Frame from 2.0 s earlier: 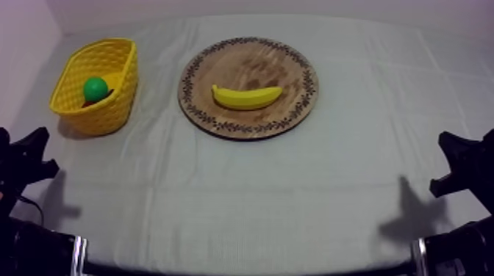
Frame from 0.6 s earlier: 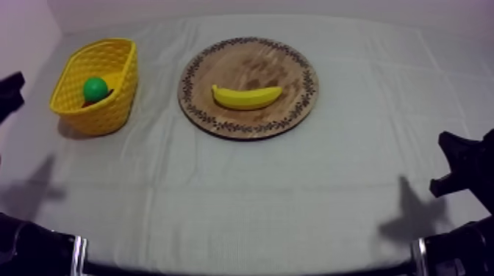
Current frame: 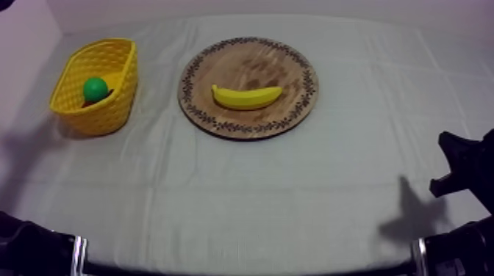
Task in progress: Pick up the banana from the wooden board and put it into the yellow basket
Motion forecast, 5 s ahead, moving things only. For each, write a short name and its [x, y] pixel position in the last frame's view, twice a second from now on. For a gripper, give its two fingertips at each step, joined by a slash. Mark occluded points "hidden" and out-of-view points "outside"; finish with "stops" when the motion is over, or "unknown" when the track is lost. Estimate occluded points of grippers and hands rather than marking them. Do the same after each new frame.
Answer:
robot's left gripper: outside outside outside outside outside/[222, 11] outside/[217, 37] [210, 39]/[222, 79] [220, 69]/[231, 106] [230, 75]/[240, 110] [235, 79]/[244, 111] [240, 85]/[244, 103]

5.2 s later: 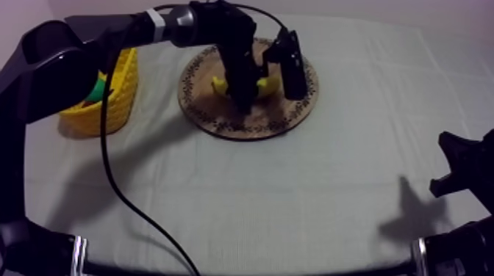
yellow banana: [246, 88] [223, 62] [184, 27] [105, 12] [74, 13] [79, 45] [80, 66] [84, 81] [101, 89] stops
robot's left gripper: [240, 84]/[244, 100] [233, 66]/[239, 80] [180, 26]/[191, 37] outside/[112, 2] outside [79, 42]/[93, 42] [84, 64]/[97, 65] [78, 69]/[99, 69] [65, 58]/[95, 57] [45, 25]/[48, 25] [13, 27]/[13, 27]

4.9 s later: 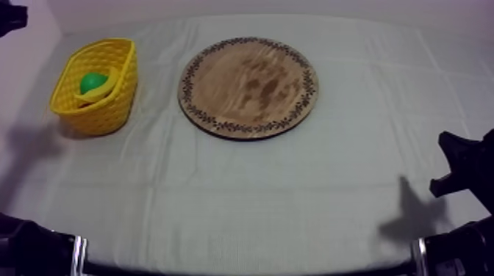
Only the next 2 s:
robot's left gripper: [20, 22]/[20, 22] outside [23, 116]/[23, 116] [40, 137]/[40, 137] [43, 136]/[43, 136]

